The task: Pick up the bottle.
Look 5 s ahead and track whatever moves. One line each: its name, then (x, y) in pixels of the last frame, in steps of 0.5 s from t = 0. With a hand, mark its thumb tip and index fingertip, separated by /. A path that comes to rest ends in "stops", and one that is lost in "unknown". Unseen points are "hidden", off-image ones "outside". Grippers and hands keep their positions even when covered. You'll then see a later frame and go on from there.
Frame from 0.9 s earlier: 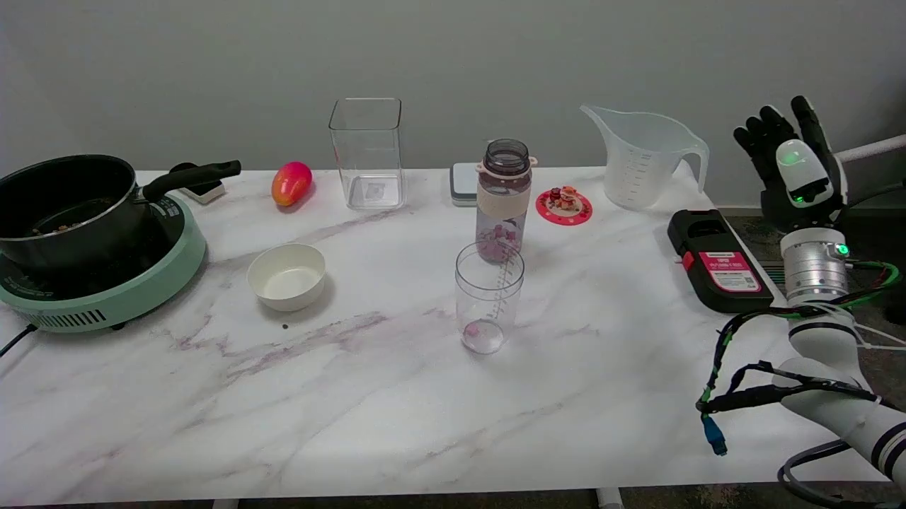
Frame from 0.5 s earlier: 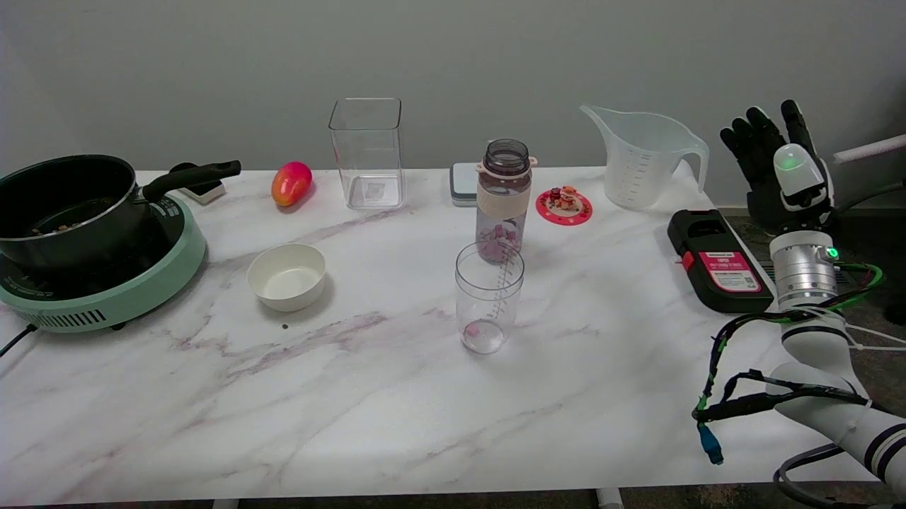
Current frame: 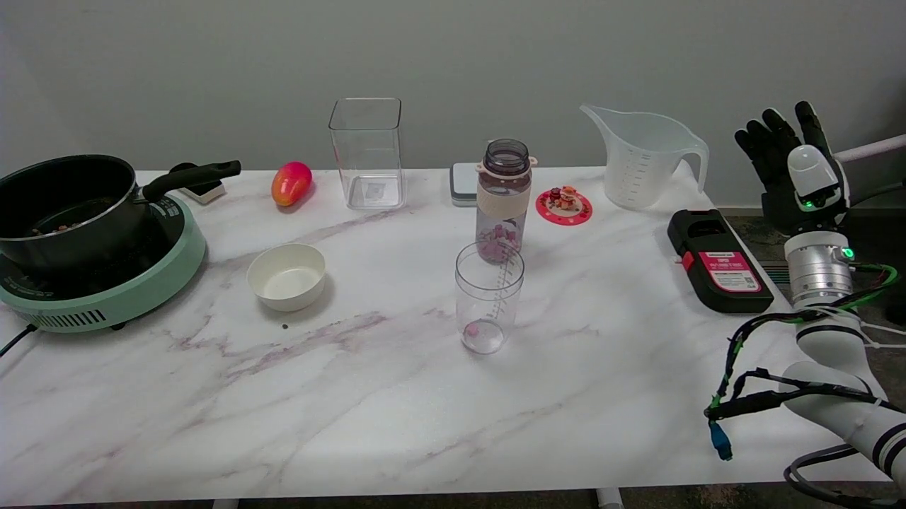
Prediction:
translucent bottle with pink band: (503, 201) (503, 201) (503, 201) (503, 201) (503, 201) (503, 201) (503, 201) (503, 202) (506, 199) (512, 187) (519, 176)
five-fingered robot hand: (801, 153)/(803, 105) (755, 188)/(753, 82) (677, 226)/(648, 81) (646, 222)/(609, 103) (603, 224)/(573, 119) (561, 226)/(537, 135) (534, 230)/(515, 143) (500, 227)/(498, 161) (480, 219)/(490, 169) (485, 204)/(495, 157) (489, 190)/(501, 145)

